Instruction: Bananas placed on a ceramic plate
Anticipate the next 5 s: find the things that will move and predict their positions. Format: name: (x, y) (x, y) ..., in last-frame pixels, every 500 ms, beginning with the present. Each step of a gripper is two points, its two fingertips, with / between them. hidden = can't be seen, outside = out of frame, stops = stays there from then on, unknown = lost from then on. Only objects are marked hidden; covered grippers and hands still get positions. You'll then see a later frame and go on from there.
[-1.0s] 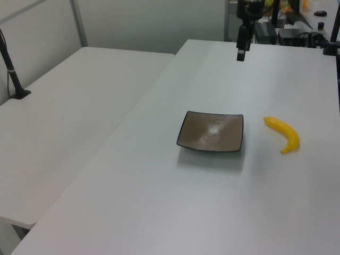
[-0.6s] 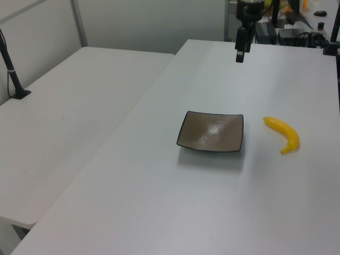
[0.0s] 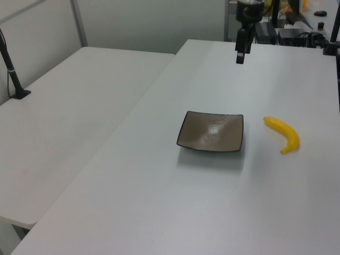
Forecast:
yellow banana: (286, 133) (286, 133) (286, 133) (286, 133) (286, 133) (286, 133) (286, 133) (287, 132) (288, 130) (281, 118) (264, 94)
gripper: (247, 55)/(240, 64) (254, 59)/(247, 69) (284, 70)/(279, 82) (296, 81)/(292, 95) (298, 92)/(288, 106) (295, 108)/(283, 120) (294, 118)/(280, 129) (293, 124)/(282, 133) (289, 128)/(285, 132) (282, 117)/(277, 121) (263, 88)/(257, 90)

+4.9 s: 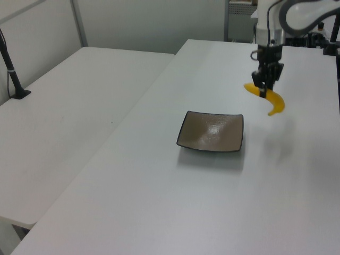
yellow banana: (269, 97) (250, 86) (235, 95) (218, 111) (209, 117) (207, 124) stops
gripper: (269, 95)/(263, 98) (249, 81)/(245, 81) (235, 97)/(234, 98) (216, 111)/(214, 112) (208, 117)/(206, 119) (206, 119)/(202, 122) (205, 106)/(198, 109) (230, 69)/(226, 71) (268, 37)/(265, 41) (262, 40)/(258, 47) (242, 53)/(239, 62)

